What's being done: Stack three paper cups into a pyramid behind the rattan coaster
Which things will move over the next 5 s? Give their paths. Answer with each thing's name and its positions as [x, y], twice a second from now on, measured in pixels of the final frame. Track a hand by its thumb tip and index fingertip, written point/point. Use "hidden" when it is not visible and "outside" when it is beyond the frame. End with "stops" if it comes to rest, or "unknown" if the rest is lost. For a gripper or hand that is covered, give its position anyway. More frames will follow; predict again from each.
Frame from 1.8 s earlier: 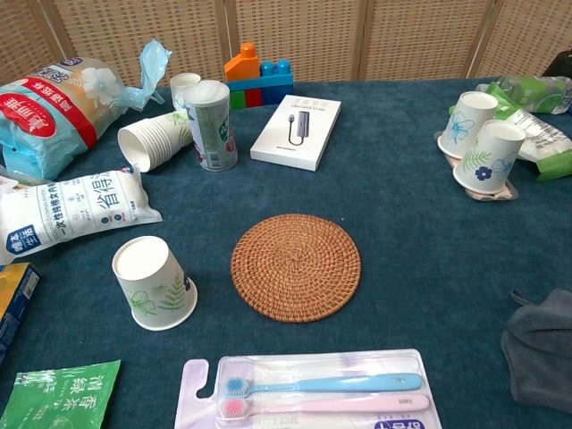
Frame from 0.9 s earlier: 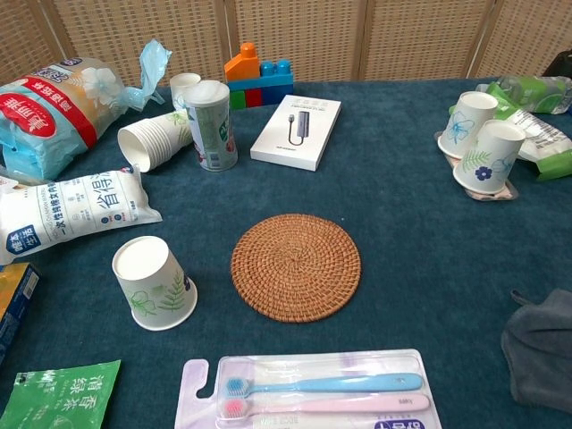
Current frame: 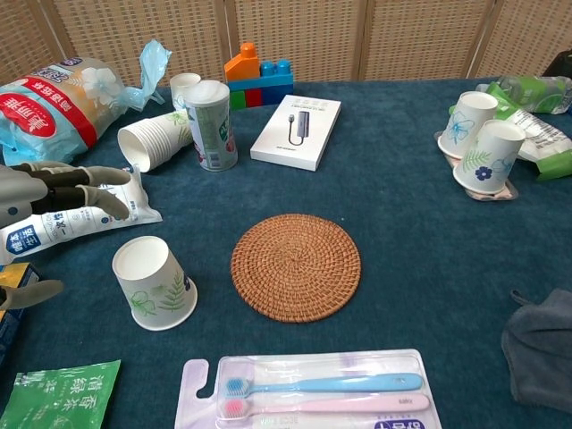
paper cup with green flower: [156, 284] [156, 284] [160, 284] [162, 281] [169, 223] [200, 177] [256, 165] [269, 178] stops
left robot hand: [61, 286]/[126, 215] [102, 292]/[165, 215] [125, 295]/[176, 238] [142, 294]/[183, 253] [151, 232]/[187, 194] [185, 184]/[215, 149] [245, 171]/[270, 136] [261, 186]/[286, 150] [257, 178]/[293, 118] [176, 129]/[203, 47] [117, 94]/[134, 0]

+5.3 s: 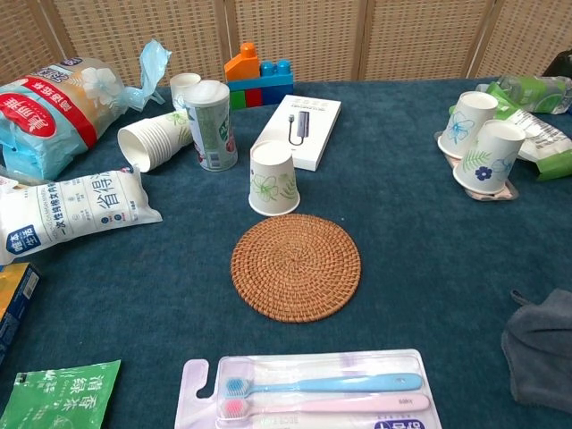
paper cup with fern and purple flower: [489, 157] [489, 157] [489, 157] [489, 157] [489, 157] [489, 157] [492, 159] [498, 159] [502, 153] [482, 156] [440, 166]
right robot hand: outside [560, 150]/[508, 92] [532, 153]/[480, 98] [519, 149]/[472, 100] [526, 153]/[482, 108] [529, 157]/[487, 116] [528, 160]/[491, 124] [526, 158]/[494, 127] [531, 151]/[500, 120] [516, 154]/[477, 122] [474, 162]/[431, 133]

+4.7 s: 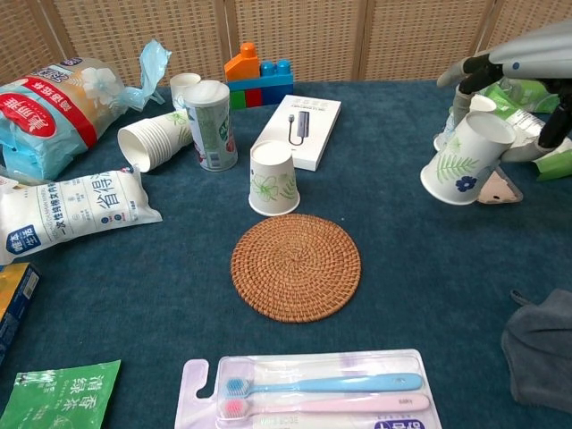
paper cup with fern and purple flower: [467, 159] [417, 172] [380, 176] [352, 179] [334, 180] [328, 179] stops
right robot hand: [501, 156]/[459, 126] [450, 167]/[407, 139] [409, 170]/[369, 143] [378, 173]/[338, 145] [357, 173]/[318, 146] [350, 172]/[312, 147] [348, 172]/[311, 147] [348, 172]/[311, 148] [353, 172]/[310, 145] [366, 146]/[317, 108] [399, 109]/[352, 63]

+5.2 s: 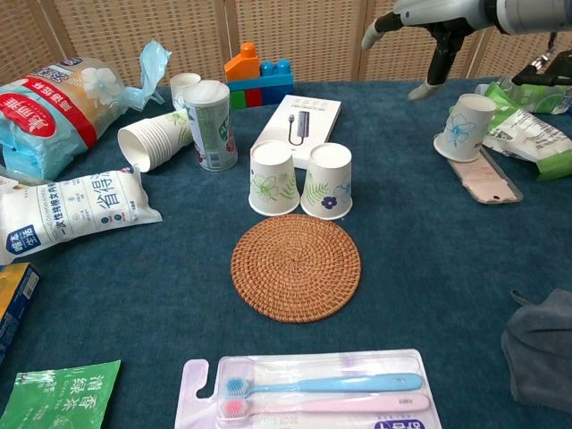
paper cup with light blue flower: [465, 128] [465, 128] [465, 128] [465, 128] [466, 128] [468, 130] [465, 123] [443, 110] [404, 88] [363, 98] [323, 104]
right robot hand: [410, 97]/[366, 47] [439, 105]/[398, 57] [465, 122]/[427, 76] [466, 128]/[436, 96] [470, 130]/[451, 112] [475, 131]/[455, 115] [470, 124]/[449, 109] [450, 110]/[424, 95] [414, 88]/[383, 74] [372, 98]/[339, 84] [332, 104]/[298, 90]

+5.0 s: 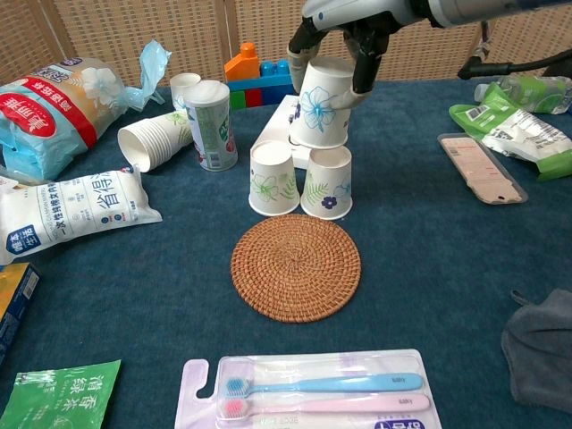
paper cup with light blue flower: [323, 104] [307, 114] [307, 120] [305, 125] stops
right robot hand: [332, 104]/[298, 90] [313, 114]/[282, 102] [311, 120]/[281, 108] [309, 126]/[278, 113] [309, 127]/[278, 114] [313, 128]/[281, 116] [317, 128]/[282, 113] [316, 130]/[276, 110] [321, 132]/[270, 101] [332, 122]/[281, 91] [364, 98]/[317, 67]

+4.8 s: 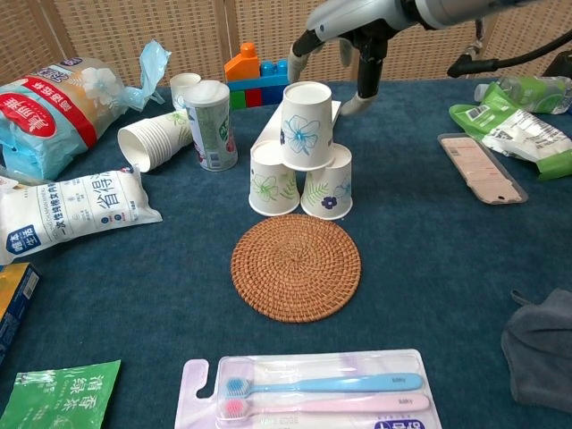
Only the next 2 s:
right robot hand: [342, 112]/[292, 81] [396, 79]/[354, 46] [471, 70]/[434, 31] outside outside

